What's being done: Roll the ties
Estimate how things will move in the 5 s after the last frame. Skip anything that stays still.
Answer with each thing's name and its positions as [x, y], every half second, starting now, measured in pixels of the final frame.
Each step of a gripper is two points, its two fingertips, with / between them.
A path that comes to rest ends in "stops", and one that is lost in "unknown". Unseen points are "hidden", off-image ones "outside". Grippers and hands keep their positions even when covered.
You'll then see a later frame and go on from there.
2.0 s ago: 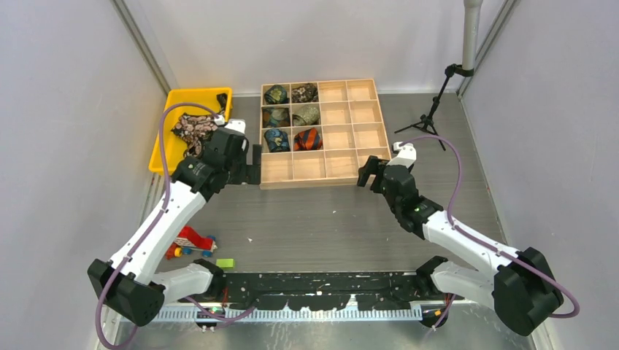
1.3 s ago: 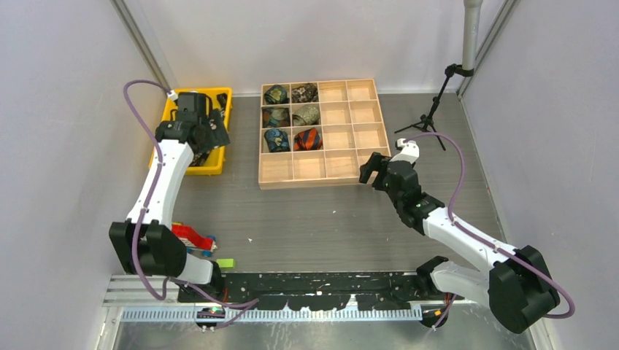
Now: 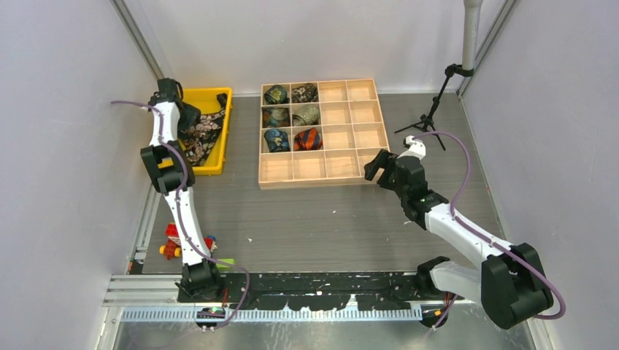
dark tie with pink floral pattern: [200, 131] [200, 131] [200, 131] [200, 131] [200, 131] [199, 125] [231, 106] [299, 152] [310, 225] [321, 259] [334, 243]
robot's left gripper: [190, 137]/[199, 121] [182, 136]/[192, 122] [179, 137]/[191, 124] [184, 137]/[190, 131] [187, 136]/[188, 135] [176, 105]/[177, 104] [236, 67]/[237, 66] [333, 195]/[334, 195] [350, 288]/[350, 289] [400, 274]/[400, 275] [416, 199]/[417, 200]
robot's right gripper: [367, 166]/[388, 173] [366, 167]/[387, 174] [366, 167]/[387, 173] [366, 166]/[386, 173] [367, 167]/[387, 174] [366, 166]/[386, 173] [374, 152]/[395, 159] [421, 137]/[446, 148] [391, 160]/[415, 172] [414, 168]/[438, 184] [507, 153]/[528, 177]

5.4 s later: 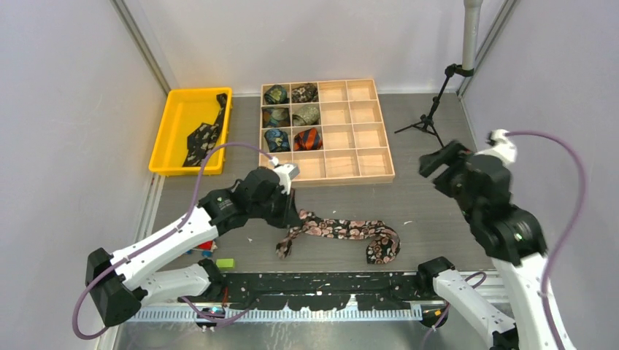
dark tie with pink floral pattern: [344, 230] [337, 229] [335, 229] [335, 229] [335, 229] [334, 229] [333, 226] [333, 222] [332, 217] stops
robot's left gripper: [300, 221]/[301, 221] [277, 223]/[278, 223] [274, 227]/[275, 227] [274, 227]/[275, 227] [274, 227]/[274, 227] [273, 227]/[274, 228] [273, 228]/[274, 228] [273, 228]/[274, 228] [273, 228]/[274, 228] [283, 233]/[284, 234] [285, 237]/[286, 237]
robot's right gripper: [422, 157]/[444, 171] [381, 200]/[398, 217] [359, 214]/[375, 232] [359, 211]/[372, 228] [358, 216]/[373, 235] [365, 224]/[380, 241] [371, 218]/[380, 228] [365, 210]/[376, 220] [366, 208]/[366, 208] [390, 175]/[390, 176] [384, 197]/[405, 210]

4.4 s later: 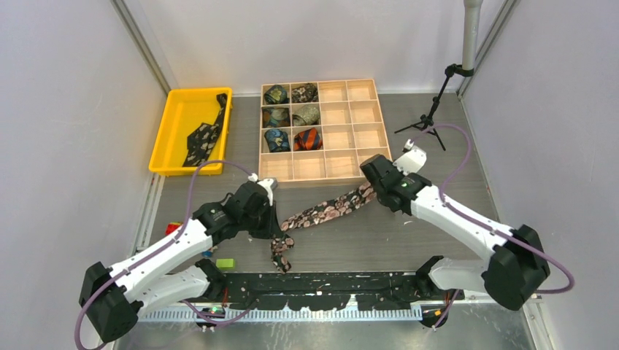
dark tie with pink floral pattern: [331, 211] [334, 214] [338, 215] [341, 214] [344, 213] [350, 212] [351, 214] [350, 215] [347, 216] stops
robot's left gripper: [280, 233]/[281, 233] [286, 237]/[286, 237] [282, 238]/[283, 238] [272, 234]/[283, 235] [266, 233]/[281, 234] [273, 255]/[289, 258] [264, 250]/[268, 251] [255, 236]/[259, 237] [269, 242]/[272, 244] [273, 243]/[282, 247] [284, 245]/[286, 246]
robot's right gripper: [385, 182]/[385, 182] [387, 193]/[407, 206] [384, 193]/[401, 208] [404, 193]/[415, 209] [408, 189]/[417, 204] [411, 181]/[421, 196] [409, 183]/[418, 196] [429, 173]/[439, 187] [431, 167]/[441, 182] [411, 185]/[423, 199] [407, 189]/[419, 202]

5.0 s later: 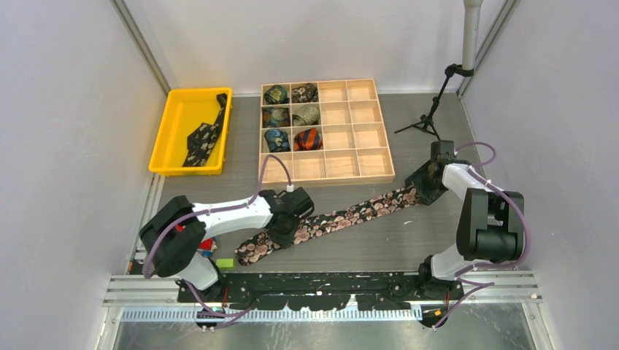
dark tie with pink floral pattern: [345, 217] [352, 218] [362, 213] stops
robot's left gripper: [284, 245]/[286, 246] [293, 242]/[294, 243] [310, 230]/[312, 231] [304, 209]/[316, 217] [312, 205]/[321, 212] [320, 210]/[320, 210] [321, 213]/[322, 214] [314, 223]/[315, 224] [311, 225]/[312, 226] [309, 224]/[310, 224] [306, 223]/[313, 227]
robot's right gripper: [408, 188]/[419, 201] [420, 185]/[430, 198] [440, 176]/[451, 191] [406, 178]/[423, 193] [402, 189]/[420, 204] [402, 190]/[421, 206] [404, 191]/[423, 206] [404, 191]/[423, 207] [405, 191]/[423, 207] [403, 193]/[422, 208] [398, 190]/[416, 206]

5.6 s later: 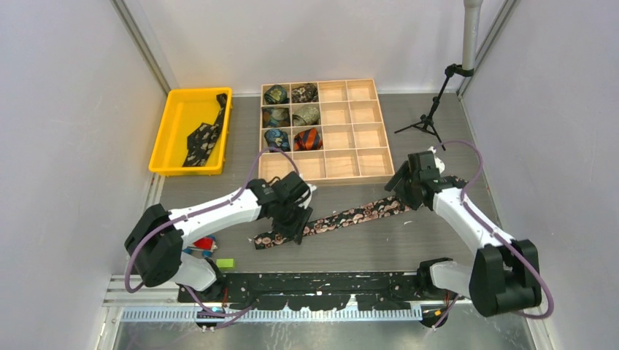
dark tie with pink floral pattern: [364, 213] [366, 210] [369, 207] [373, 207] stops
robot's left gripper: [292, 237]/[300, 241] [289, 242]/[296, 244] [294, 237]/[300, 239] [302, 225]/[309, 228] [245, 221]/[272, 220] [255, 229]/[272, 221] [262, 230]/[272, 223] [268, 228]/[270, 227] [261, 230]/[268, 225] [263, 228]/[268, 225] [266, 225]/[266, 225]
robot's right gripper: [387, 189]/[402, 200] [393, 187]/[403, 197] [399, 182]/[407, 192] [414, 184]/[424, 195] [395, 171]/[409, 182] [380, 187]/[394, 197] [372, 191]/[387, 201] [372, 193]/[387, 202] [366, 196]/[381, 204] [358, 199]/[374, 206] [336, 202]/[352, 207]

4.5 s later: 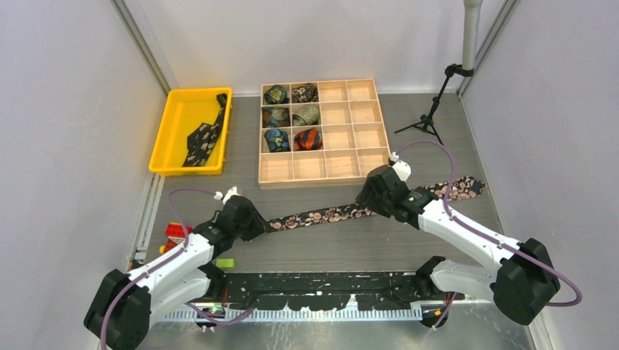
dark tie with pink floral pattern: [378, 206] [378, 206] [374, 205] [373, 205] [371, 205] [368, 205] [367, 205] [367, 205] [363, 205] stops
robot's left gripper: [263, 228]/[268, 225] [266, 225]/[266, 225] [262, 222]/[262, 221] [261, 221]/[262, 220] [260, 219]/[260, 219] [259, 219]/[260, 219] [258, 216]/[259, 216] [258, 217]/[259, 217] [259, 216]/[259, 215] [263, 215]/[263, 215] [269, 215]/[269, 215]
robot's right gripper: [358, 199]/[374, 206] [337, 202]/[353, 207] [286, 206]/[290, 206] [273, 218]/[273, 218] [270, 221]/[271, 221] [270, 222]/[270, 222] [268, 221]/[268, 221] [271, 221]/[271, 221] [260, 223]/[261, 223] [272, 218]/[273, 218] [289, 216]/[290, 216]

